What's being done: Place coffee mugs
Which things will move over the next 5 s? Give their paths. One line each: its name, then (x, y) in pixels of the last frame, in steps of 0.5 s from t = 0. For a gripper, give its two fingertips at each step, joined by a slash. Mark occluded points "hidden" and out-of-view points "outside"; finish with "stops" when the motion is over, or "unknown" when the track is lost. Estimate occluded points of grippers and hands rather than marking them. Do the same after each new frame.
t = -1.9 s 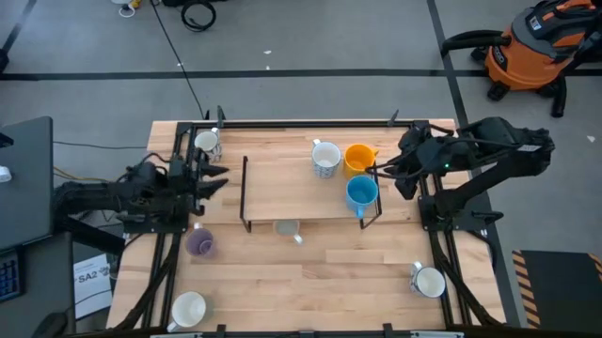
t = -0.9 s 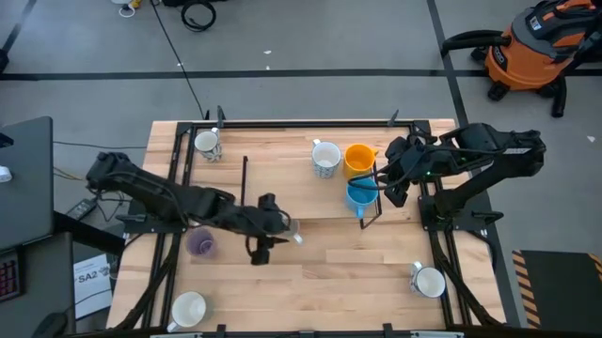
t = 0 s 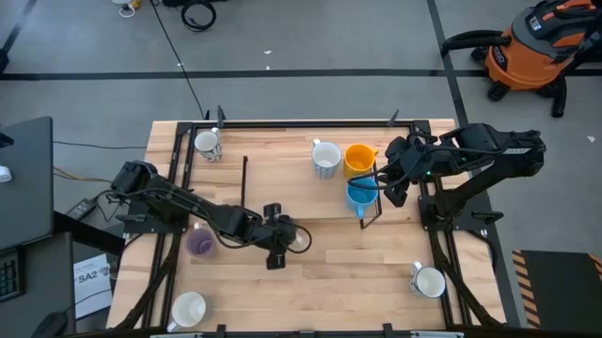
plain white mug with orange rim: (287, 227) (287, 227) (287, 227) (290, 233) (305, 255) (316, 229) (313, 203) (312, 199) stops
robot's left gripper: (292, 232)/(292, 241) (289, 231)/(290, 240) (287, 236)/(288, 240) (287, 246)/(287, 247) (303, 267)/(303, 268) (312, 237)/(311, 238) (307, 207)/(306, 208) (303, 207)/(302, 208) (306, 206)/(304, 209) (310, 201)/(307, 207) (317, 194)/(313, 202)

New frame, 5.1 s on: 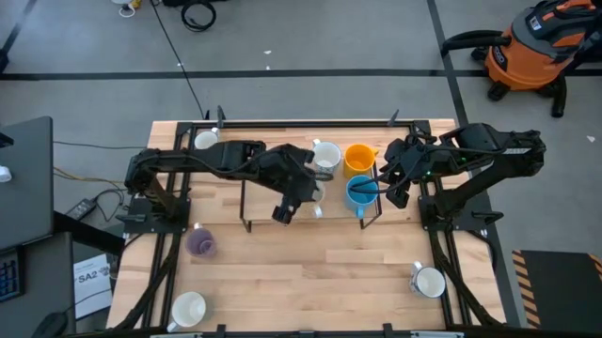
plain white mug with orange rim: (311, 194) (311, 194) (311, 194) (311, 194) (311, 195) (311, 196) (320, 191) (325, 190) stops
robot's left gripper: (319, 189)/(316, 197) (300, 170)/(304, 177) (290, 177)/(296, 182) (294, 182)/(299, 186) (298, 186)/(303, 191) (303, 182)/(304, 183) (314, 176)/(315, 177) (317, 178)/(318, 179) (318, 178)/(319, 179) (315, 176)/(321, 181) (315, 178)/(321, 184)

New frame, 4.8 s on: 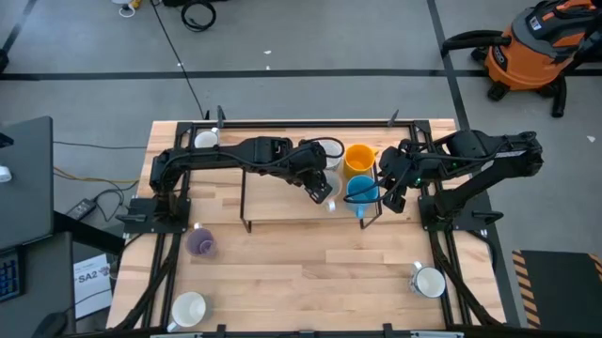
robot's left gripper: (315, 177)/(321, 182) (315, 176)/(321, 182) (299, 163)/(304, 171) (242, 142)/(246, 150) (229, 137)/(233, 145) (215, 138)/(220, 145) (211, 142)/(215, 148) (216, 142)/(222, 147) (217, 143)/(223, 149) stops

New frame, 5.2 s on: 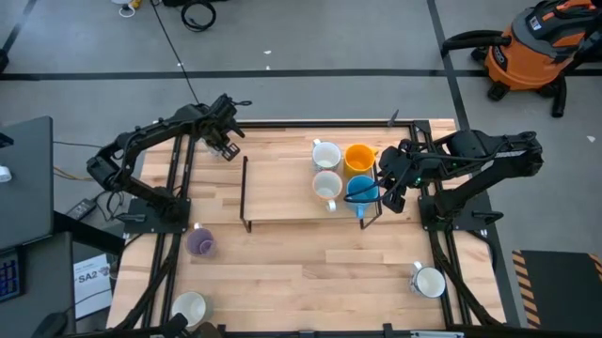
white mug with dark stripes: (213, 140) (214, 129) (226, 105) (260, 136) (284, 170) (293, 167) (294, 165) stops
robot's left gripper: (223, 143)/(223, 143) (223, 130)/(223, 130) (231, 107)/(231, 107) (257, 139)/(257, 139) (283, 170)/(283, 170) (292, 167)/(292, 167) (296, 167)/(296, 168) (297, 166)/(298, 168) (298, 166)/(300, 168) (299, 163)/(303, 167) (285, 165)/(288, 171)

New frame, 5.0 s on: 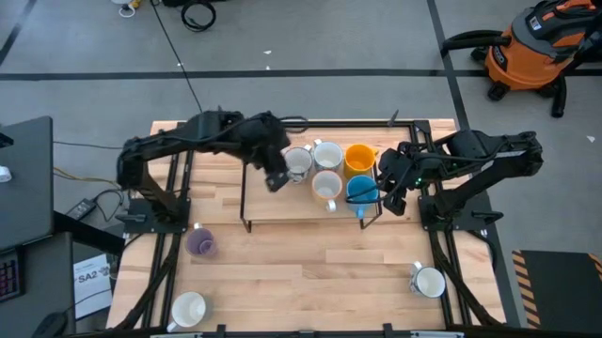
white mug with blue spots: (427, 281) (427, 281) (427, 281) (427, 281) (427, 281) (427, 281) (427, 281) (424, 282) (401, 283) (362, 282) (346, 283)
robot's left gripper: (285, 165)/(288, 171) (257, 205)/(258, 212) (255, 225)/(255, 232) (257, 225)/(257, 233) (257, 225)/(257, 233) (257, 225)/(257, 233) (257, 225)/(257, 233) (257, 225)/(257, 233) (257, 225)/(257, 233) (257, 225)/(257, 233) (277, 233)/(277, 241)
robot's right gripper: (374, 188)/(377, 180) (382, 212)/(384, 204) (400, 265)/(403, 259) (418, 264)/(421, 257) (429, 269)/(431, 262) (431, 271)/(433, 263) (429, 271)/(431, 264) (427, 274)/(428, 267) (407, 274)/(407, 273) (361, 269)/(361, 267) (342, 270)/(340, 267)

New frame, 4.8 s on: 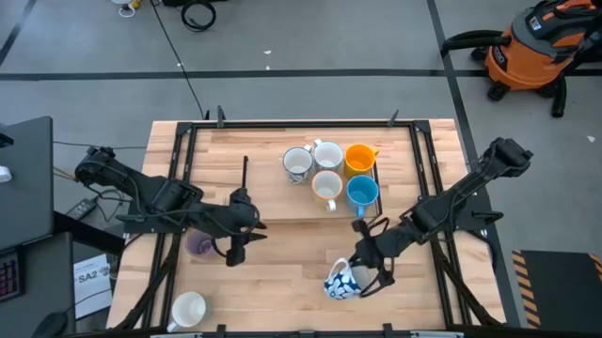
white mug with blue spots: (346, 281) (346, 285) (364, 272) (369, 269) stops
robot's left gripper: (267, 228)/(267, 236) (282, 238)/(282, 246) stops
robot's right gripper: (349, 267)/(348, 265) (344, 275)/(343, 273) (363, 264)/(361, 262) (367, 263)/(364, 260) (366, 263)/(364, 260) (363, 260)/(361, 256) (362, 261)/(360, 257) (363, 265)/(360, 256) (361, 267)/(358, 257) (382, 265)/(385, 256) (385, 266)/(392, 260)

